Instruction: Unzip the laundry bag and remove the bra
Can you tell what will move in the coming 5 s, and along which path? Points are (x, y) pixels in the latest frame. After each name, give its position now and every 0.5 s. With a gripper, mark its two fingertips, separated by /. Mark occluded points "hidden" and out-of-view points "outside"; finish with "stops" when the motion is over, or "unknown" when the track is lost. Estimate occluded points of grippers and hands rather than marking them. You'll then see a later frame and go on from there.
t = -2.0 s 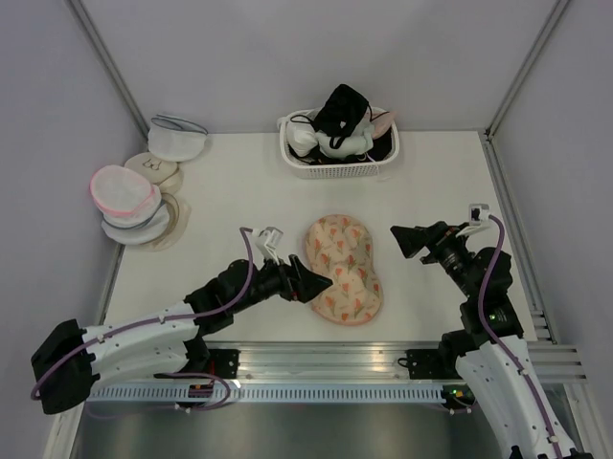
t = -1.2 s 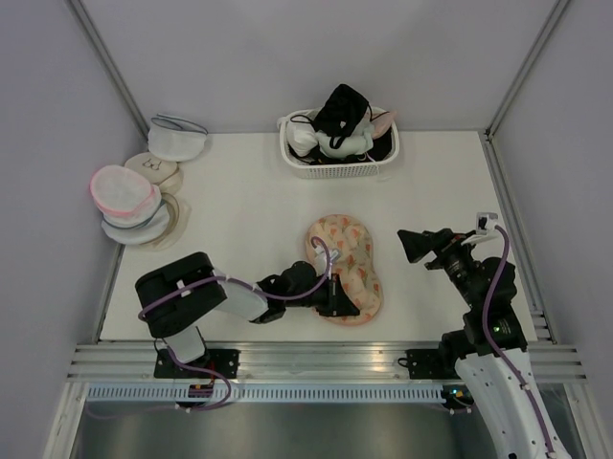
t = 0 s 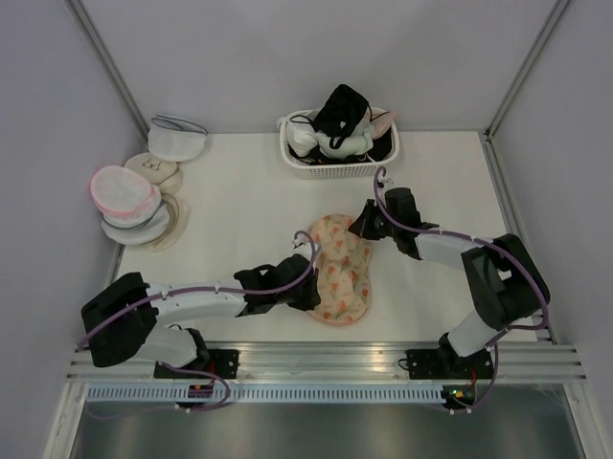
peach floral mesh laundry bag: (339, 269) (341, 268) (340, 266) (332, 259) (331, 260) (331, 261) (331, 261) (331, 261) (332, 262) (334, 250) (340, 245)
robot's left gripper: (320, 300)/(320, 300) (327, 301)/(327, 301) (309, 281)/(309, 281) (312, 240)/(312, 240) (331, 216)/(331, 216) (308, 221)/(325, 216) (297, 284)/(316, 281) (324, 287)/(336, 281) (331, 290)/(331, 290) (335, 254)/(335, 254) (336, 258)/(336, 258)
robot's right gripper: (350, 228)/(350, 228) (352, 235)/(352, 235) (370, 248)/(370, 248) (363, 277)/(363, 277) (347, 296)/(347, 296) (338, 295)/(338, 295) (333, 292)/(333, 292) (334, 292)/(334, 292) (332, 285)/(345, 282) (332, 295)/(346, 290) (345, 289)/(362, 285)

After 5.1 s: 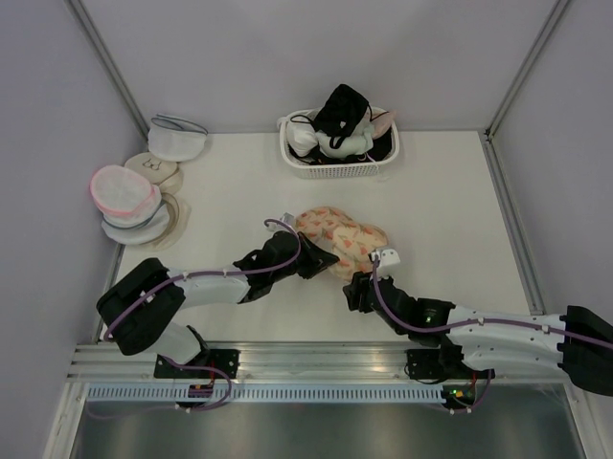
peach floral mesh laundry bag: (341, 244) (340, 243) (341, 244) (341, 244) (335, 240) (312, 234) (294, 234) (304, 238) (309, 239) stops
robot's left gripper: (337, 258)/(337, 258) (339, 264)/(339, 264) (340, 264)/(340, 264) (338, 262)/(338, 262) (327, 256)/(327, 256) (290, 241)/(290, 241) (284, 246)/(284, 246) (303, 253)/(303, 253) stops
robot's right gripper: (343, 288)/(361, 284) (339, 284)/(352, 281) (347, 281)/(347, 281) (350, 283)/(350, 283) (347, 276)/(347, 276) (362, 284)/(362, 284) (353, 294)/(360, 291) (315, 292)/(327, 288) (322, 282)/(327, 280) (331, 282)/(331, 282) (319, 291)/(332, 286)

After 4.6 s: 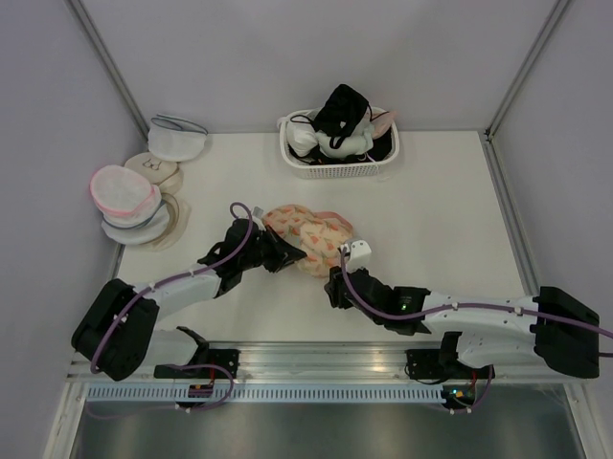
peach floral mesh laundry bag: (309, 239) (311, 240) (314, 241) (321, 242) (340, 244) (348, 249) (347, 252) (349, 247) (349, 241) (353, 250) (345, 262)
robot's left gripper: (305, 254)/(305, 254) (307, 256)/(307, 256) (308, 256)/(308, 256) (312, 256)/(312, 256) (315, 248)/(328, 249) (294, 272)/(316, 265) (309, 295)/(321, 283) (316, 280)/(316, 280) (314, 256)/(314, 256) (290, 254)/(313, 246) (286, 281)/(305, 267)
robot's right gripper: (325, 286)/(337, 282) (319, 288)/(328, 285) (332, 283)/(332, 283) (354, 284)/(354, 284) (364, 283)/(364, 283) (338, 299)/(338, 299) (318, 305)/(318, 305) (329, 303)/(329, 303) (362, 282)/(362, 282) (353, 286)/(353, 286) (312, 295)/(312, 295)

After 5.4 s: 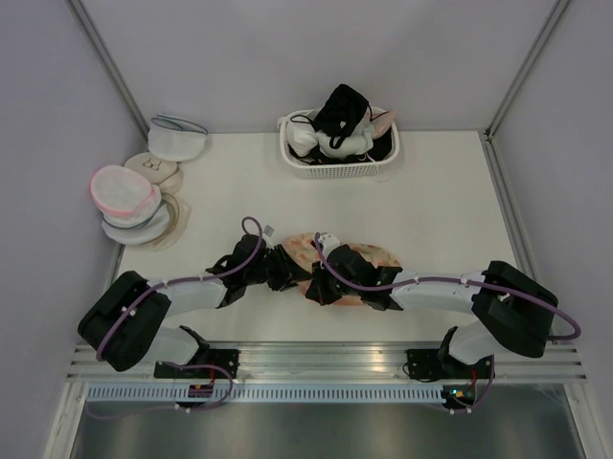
peach floral mesh laundry bag: (342, 268) (335, 257) (326, 240) (338, 241) (329, 245) (326, 244) (328, 239) (334, 237) stops
robot's left gripper: (307, 279)/(311, 275) (302, 262)/(302, 262) (292, 232)/(292, 232) (280, 242)/(299, 229) (309, 282)/(328, 270) (323, 279)/(323, 279) (314, 261)/(314, 261) (313, 261)/(313, 261) (294, 278)/(314, 276) (280, 261)/(302, 256) (268, 259)/(288, 250)
robot's right gripper: (307, 295)/(307, 295) (325, 289)/(325, 289) (357, 290)/(357, 290) (351, 291)/(351, 291) (316, 297)/(316, 297) (314, 298)/(314, 298) (349, 292)/(349, 292) (372, 271)/(372, 271) (387, 268)/(388, 268) (368, 260)/(400, 258) (320, 246)/(342, 240)

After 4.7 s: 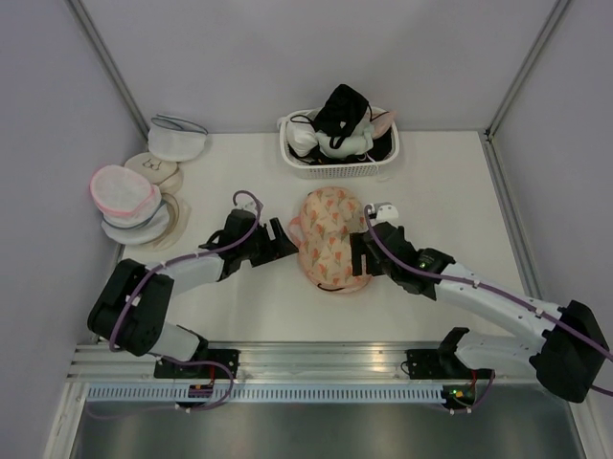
robot's left gripper: (276, 257)/(297, 249) (265, 259)/(284, 250) (261, 270)/(279, 259) (262, 274)/(280, 263) (262, 274)/(280, 263) (262, 276)/(280, 265) (262, 278)/(280, 267) (262, 278)/(280, 267) (262, 279)/(280, 268) (262, 279)/(280, 268) (274, 270)/(291, 259)
robot's right gripper: (353, 261)/(381, 256) (308, 242)/(325, 237) (294, 242)/(310, 236) (306, 244)/(315, 241) (307, 247)/(310, 245) (310, 247)/(310, 247) (304, 247)/(320, 239) (314, 253)/(319, 251) (316, 254)/(316, 254) (320, 249)/(320, 249) (340, 224)/(340, 224)

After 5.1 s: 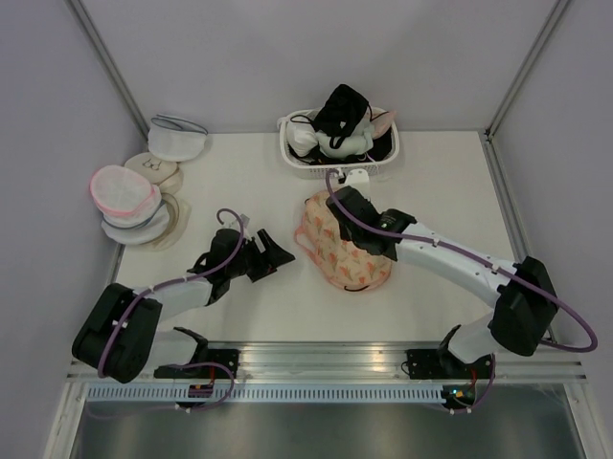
peach floral mesh laundry bag: (343, 241) (345, 241) (345, 241) (346, 240) (351, 241) (384, 243) (385, 243) (385, 243) (381, 243) (376, 242) (375, 240)
white bra with black straps: (347, 242) (347, 242) (348, 242) (349, 243) (349, 243) (359, 244) (359, 244) (359, 244) (351, 245) (347, 244) (332, 181)
robot's left gripper: (277, 267)/(293, 257) (272, 266)/(289, 254) (269, 269)/(287, 257) (269, 271)/(286, 259) (283, 266)/(299, 255) (287, 264)/(302, 253) (300, 252)/(318, 243) (308, 254)/(325, 247) (308, 255)/(324, 248) (308, 257)/(324, 250) (300, 260)/(317, 253)
robot's right gripper: (348, 224)/(350, 223) (312, 253)/(326, 246) (323, 254)/(330, 249) (329, 249)/(329, 249) (379, 206)/(379, 206) (428, 215)/(452, 222) (382, 226)/(405, 229) (359, 232)/(378, 235) (342, 231)/(354, 233) (336, 235)/(336, 235) (334, 174)/(334, 174)

